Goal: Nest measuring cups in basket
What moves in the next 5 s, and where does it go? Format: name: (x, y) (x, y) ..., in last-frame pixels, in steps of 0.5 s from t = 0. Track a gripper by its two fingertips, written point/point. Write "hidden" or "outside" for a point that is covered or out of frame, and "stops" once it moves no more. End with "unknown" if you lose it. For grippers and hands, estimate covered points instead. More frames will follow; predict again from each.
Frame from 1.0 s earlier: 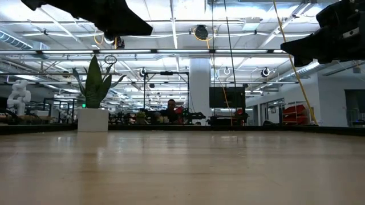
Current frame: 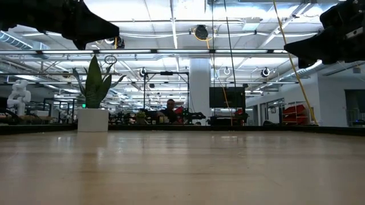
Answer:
robot's left gripper: (120, 32)/(119, 29) (119, 32)/(118, 29) (109, 24)/(106, 20) (85, 23)/(79, 19) (89, 19)/(84, 15) (100, 37)/(96, 34) (95, 31)/(91, 29) (92, 34)/(88, 32) (92, 58)/(90, 56) (85, 50)/(85, 50) (83, 48)/(83, 48)
robot's right gripper: (288, 55)/(288, 55) (296, 52)/(296, 52) (298, 50)/(298, 50) stops

